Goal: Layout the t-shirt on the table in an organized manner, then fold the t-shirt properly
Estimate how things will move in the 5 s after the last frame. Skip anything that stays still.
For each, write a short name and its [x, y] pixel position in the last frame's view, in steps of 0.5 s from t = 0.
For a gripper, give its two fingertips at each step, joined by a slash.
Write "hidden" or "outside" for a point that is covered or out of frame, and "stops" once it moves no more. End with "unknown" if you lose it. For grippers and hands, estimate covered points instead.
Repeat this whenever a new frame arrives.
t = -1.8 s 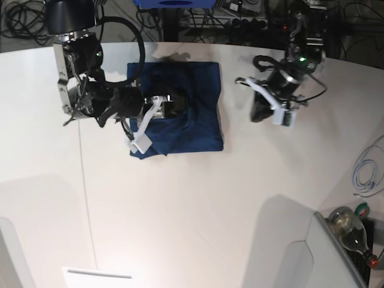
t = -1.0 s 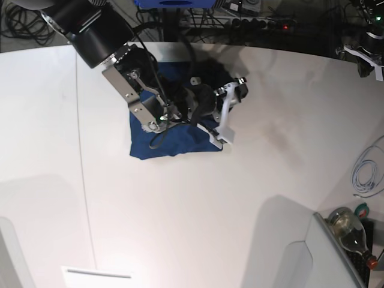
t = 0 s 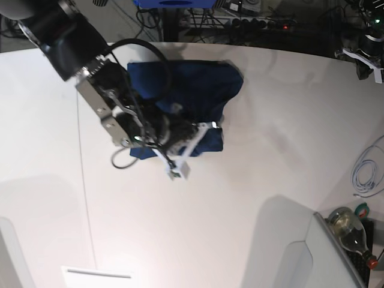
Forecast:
dark blue t-shirt: [179, 107] [182, 108] [174, 110] [174, 110] [174, 110] [174, 110] [171, 109] [164, 101] stops
robot's left gripper: [362, 76]/[362, 76] [362, 76]/[362, 76] [361, 76]/[361, 76] [360, 75]/[360, 75] [361, 75]/[361, 75] [361, 75]/[361, 75] [361, 76]/[361, 76] [361, 76]/[361, 76] [361, 76]/[361, 76] [335, 77]/[335, 77] [257, 110]/[237, 102]
robot's right gripper: [198, 137]/[197, 137] [166, 151]/[165, 151] [120, 140]/[119, 140] [154, 97]/[153, 97] [127, 92]/[126, 92] [118, 96]/[118, 96] [118, 91]/[117, 91] [118, 91]/[117, 91] [120, 71]/[120, 71] [122, 75]/[121, 75] [112, 85]/[111, 85]

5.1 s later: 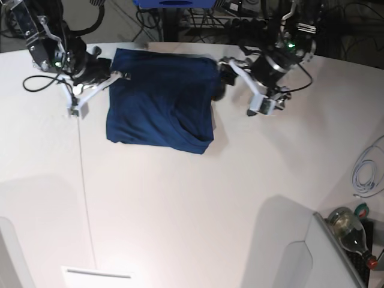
dark blue t-shirt: [163, 101] [161, 100] [157, 101] [179, 113] [171, 106] [155, 103] [156, 104] [158, 104] stops
robot's left gripper: [246, 112]/[216, 98] [209, 123]/[179, 111] [186, 118]/[180, 115] [198, 137]/[194, 133] [172, 129]/[172, 124] [149, 126]/[150, 121] [153, 130]/[155, 121] [147, 163]/[156, 142] [171, 170]/[171, 163] [208, 99]/[208, 99] [215, 90]/[215, 90]
robot's right gripper: [106, 88]/[105, 87] [80, 84]/[79, 83] [63, 90]/[62, 89] [49, 81]/[48, 81] [55, 68]/[55, 68] [62, 61]/[61, 61] [64, 61]/[63, 61] [64, 64]/[63, 64] [89, 76]/[88, 75] [133, 80]/[132, 80] [109, 83]/[108, 83]

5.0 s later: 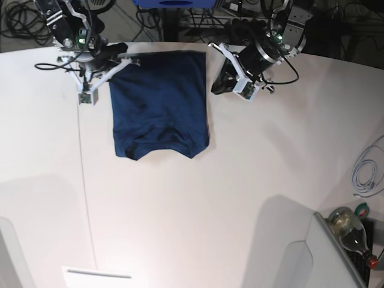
robot's left gripper: [215, 90]/[215, 90] [233, 101]/[233, 101] [199, 83]/[199, 83] [205, 83]/[205, 83] [208, 89]/[207, 89] [202, 94]/[202, 94] [251, 71]/[250, 71] [270, 4]/[270, 4] outside outside [227, 6]/[227, 6]
robot's right gripper: [109, 83]/[108, 83] [104, 100]/[103, 100] [115, 154]/[114, 154] [120, 160]/[119, 160] [114, 170]/[114, 170] [118, 154]/[118, 154] [107, 147]/[106, 147] [86, 19]/[85, 19] outside [91, 0]/[90, 0] [87, 14]/[87, 14]

